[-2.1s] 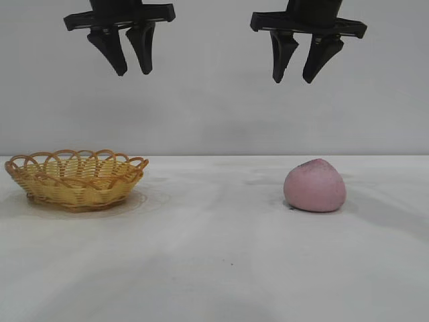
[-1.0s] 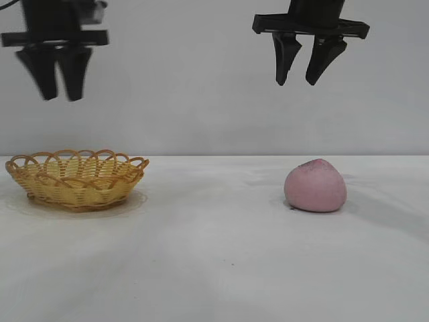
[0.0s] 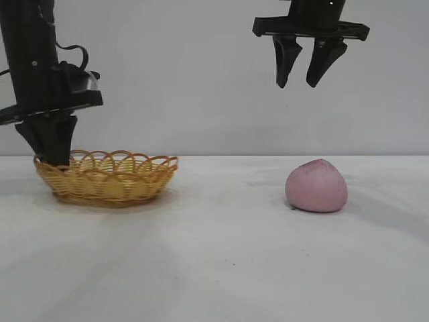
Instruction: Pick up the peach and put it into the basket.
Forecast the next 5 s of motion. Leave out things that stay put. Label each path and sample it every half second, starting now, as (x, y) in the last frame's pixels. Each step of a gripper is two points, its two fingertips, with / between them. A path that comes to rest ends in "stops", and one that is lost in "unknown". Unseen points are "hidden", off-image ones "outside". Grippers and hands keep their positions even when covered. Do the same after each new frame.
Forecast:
yellow wicker basket: (106, 178) (151, 186) (193, 197) (192, 202) (192, 207) stops
left gripper: (55, 168)/(63, 168) (79, 178)/(89, 176) (109, 191)/(120, 188) (86, 178)/(112, 166) (62, 164)/(103, 144) outside outside outside outside outside outside
right gripper: (282, 87)/(312, 86) (284, 88)/(314, 88) (285, 89)/(316, 89) (285, 89)/(316, 89) (285, 89)/(316, 89) (284, 94)/(315, 93) (282, 95)/(313, 95) (277, 95)/(307, 96) (274, 95)/(305, 96) (274, 95)/(305, 96) (278, 99)/(309, 100)

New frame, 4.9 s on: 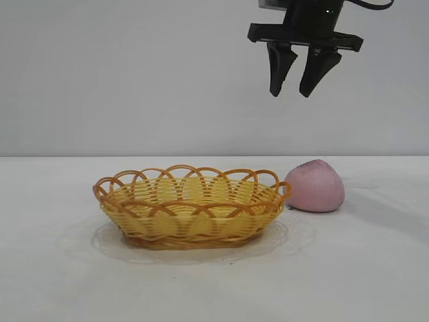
pink peach: (315, 187) (315, 187) (315, 187) (304, 153) (275, 136) (194, 168) (176, 186) (167, 192) stops
right gripper: (275, 95)/(306, 97) (297, 118)/(328, 119) (290, 148)/(307, 148) (293, 127)/(305, 126) (276, 118)/(285, 116) (196, 148)/(208, 144) (178, 148)/(208, 147) (242, 88)/(277, 86) outside outside outside

